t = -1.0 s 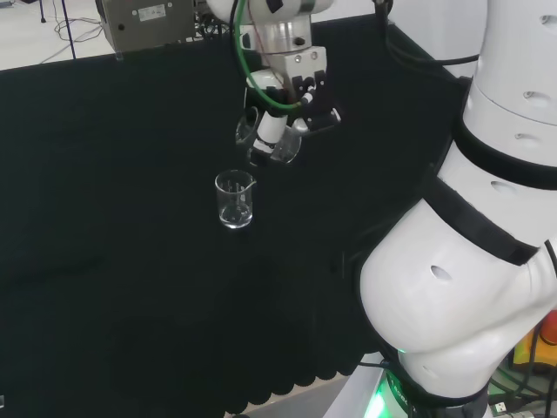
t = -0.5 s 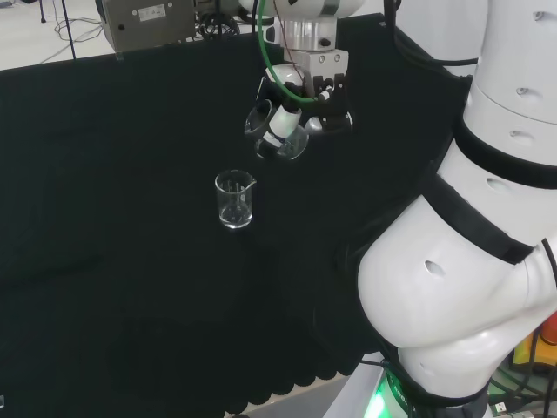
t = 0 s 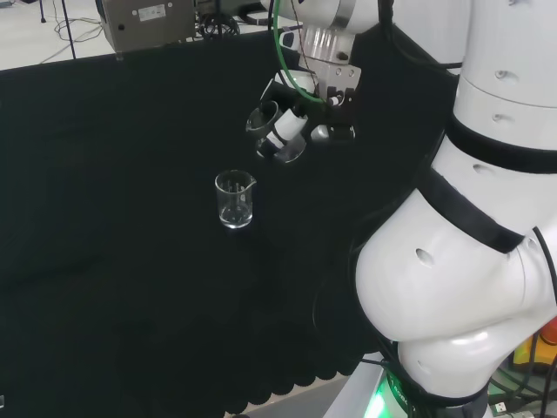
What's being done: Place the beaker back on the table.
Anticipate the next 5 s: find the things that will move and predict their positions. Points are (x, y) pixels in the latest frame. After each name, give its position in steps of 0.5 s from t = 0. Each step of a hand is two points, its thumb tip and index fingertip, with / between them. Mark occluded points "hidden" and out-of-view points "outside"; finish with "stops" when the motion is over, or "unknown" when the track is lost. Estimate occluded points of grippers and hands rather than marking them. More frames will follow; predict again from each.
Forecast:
clear glass beaker: (275, 132) (269, 141) (263, 145) (256, 145) (255, 146) (253, 148) (254, 151) (256, 154) (254, 150) stops
white and black robot hand: (262, 152)/(259, 111) (258, 158)/(256, 120) (252, 160)/(251, 124) (247, 158)/(245, 124) (245, 160)/(244, 126) (243, 162)/(243, 127) (244, 163)/(244, 130) (245, 167)/(245, 134) (247, 162)/(240, 126) stops

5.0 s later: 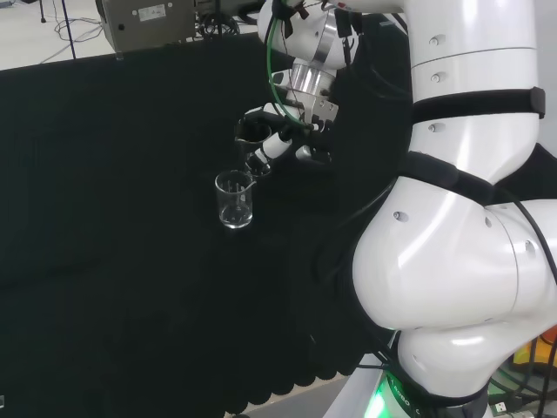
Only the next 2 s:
white and black robot hand: (250, 163)/(238, 125) (248, 161)/(237, 122) (247, 158)/(236, 119) (246, 148)/(237, 108) (250, 128)/(243, 86)

